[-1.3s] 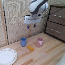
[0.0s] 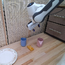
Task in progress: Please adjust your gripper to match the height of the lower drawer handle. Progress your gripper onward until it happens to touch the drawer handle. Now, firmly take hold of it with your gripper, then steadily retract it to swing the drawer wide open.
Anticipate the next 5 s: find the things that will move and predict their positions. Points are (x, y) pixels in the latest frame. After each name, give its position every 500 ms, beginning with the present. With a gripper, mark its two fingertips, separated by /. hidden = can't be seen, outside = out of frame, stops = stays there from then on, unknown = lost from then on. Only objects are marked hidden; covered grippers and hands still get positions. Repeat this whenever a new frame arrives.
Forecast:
brown fabric drawer with metal handle: (56, 30) (56, 30) (56, 30) (56, 30) (56, 30) (56, 30) (56, 30) (56, 30) (55, 31) (55, 32) (54, 32)
gripper: (39, 27)/(34, 30) (41, 26)/(37, 30) (45, 25)/(41, 30) (49, 24)/(46, 29) (51, 24)/(49, 29) (54, 26)/(51, 31) (55, 28)/(53, 32) (57, 28)/(55, 33) (57, 30)/(56, 33) (55, 31)/(55, 32) (51, 32)/(51, 33)

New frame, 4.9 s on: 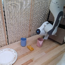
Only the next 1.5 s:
gripper: (51, 32)/(51, 33) (51, 31)/(51, 32) (52, 29)/(51, 32) (51, 29)/(49, 34)

